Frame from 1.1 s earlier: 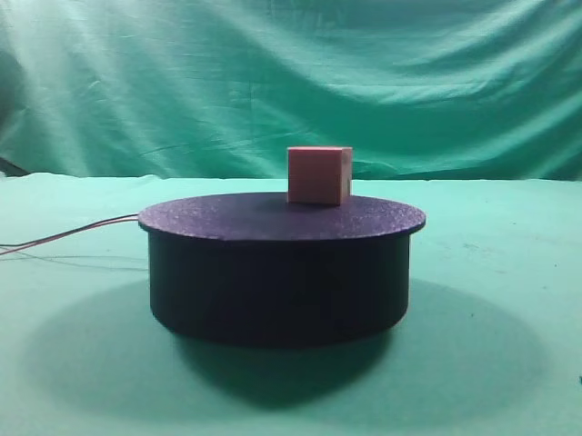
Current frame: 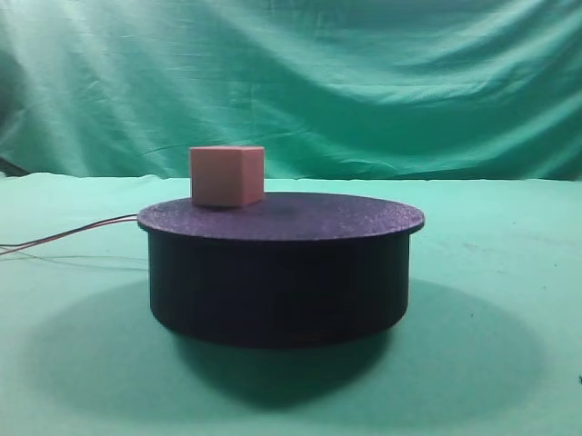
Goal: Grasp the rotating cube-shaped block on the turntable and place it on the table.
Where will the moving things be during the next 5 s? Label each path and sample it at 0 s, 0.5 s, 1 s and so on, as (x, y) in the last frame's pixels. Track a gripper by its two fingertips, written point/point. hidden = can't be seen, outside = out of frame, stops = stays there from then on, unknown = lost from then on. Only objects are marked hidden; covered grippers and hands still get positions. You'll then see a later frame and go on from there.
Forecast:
pink cube block: (227, 176) (212, 180) (223, 185) (260, 185) (304, 184) (347, 182) (354, 168) (496, 152) (560, 240) (564, 277) (564, 277)
black robot gripper: outside outside outside outside outside (289, 158)/(393, 173) (325, 176)/(383, 167) (471, 166)/(520, 160) (511, 220)/(579, 209) outside outside

